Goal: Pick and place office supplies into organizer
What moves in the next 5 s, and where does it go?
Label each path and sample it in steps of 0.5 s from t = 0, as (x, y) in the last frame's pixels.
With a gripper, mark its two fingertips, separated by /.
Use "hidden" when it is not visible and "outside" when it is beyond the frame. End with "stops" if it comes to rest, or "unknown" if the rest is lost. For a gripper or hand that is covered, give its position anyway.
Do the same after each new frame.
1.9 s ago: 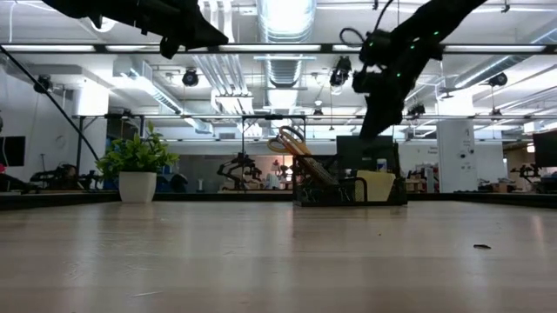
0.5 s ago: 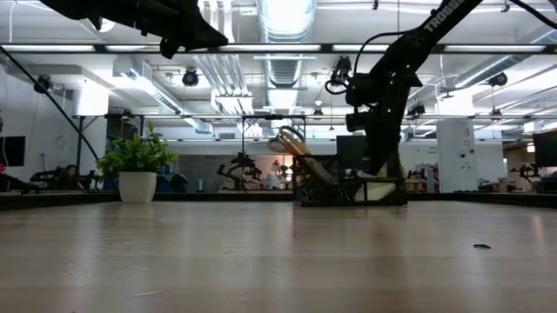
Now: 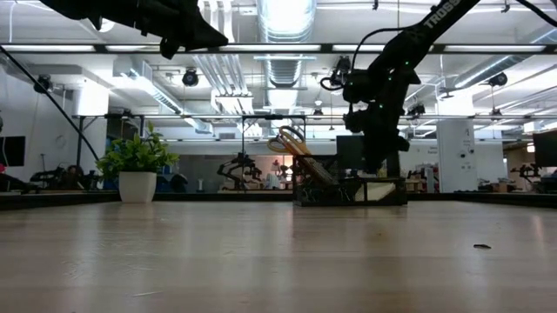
yellow sticky note pad: (375, 189) (375, 189) (376, 190) (375, 190) (374, 191) (373, 191) (372, 191) (368, 191) (361, 192) stops
black mesh desk organizer with supplies: (348, 183) (348, 183) (349, 183) (349, 183) (348, 183) (347, 183) (346, 183) (342, 183) (335, 183) stops
robot's right gripper: (367, 173)/(367, 173) (377, 187)/(377, 187) (371, 193)/(371, 193) (370, 184)/(370, 184) (382, 188)/(382, 188) (381, 196)/(381, 196) (376, 205)/(376, 205) (369, 201)/(369, 201) (356, 193)/(356, 193) (328, 119)/(328, 119) (318, 42)/(319, 42)

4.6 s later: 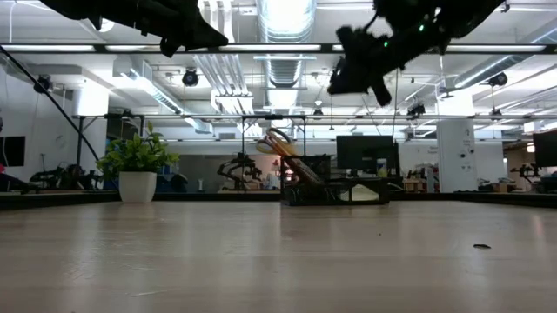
robot's left gripper: (224, 34)/(224, 34) (228, 22)/(228, 22) (195, 8)/(195, 8) (175, 24)/(175, 24) (156, 45)/(156, 45) (152, 72)/(152, 72) (156, 80)/(156, 80) (147, 76)/(147, 76) stops
robot's right gripper: (326, 98)/(326, 98) (320, 35)/(320, 35) (382, 24)/(382, 24) (426, 32)/(426, 32) (432, 55)/(432, 55) (436, 49)/(436, 49) (438, 52)/(438, 52) (435, 51)/(435, 51) (434, 55)/(434, 55) (433, 56)/(433, 56) (431, 62)/(431, 62)

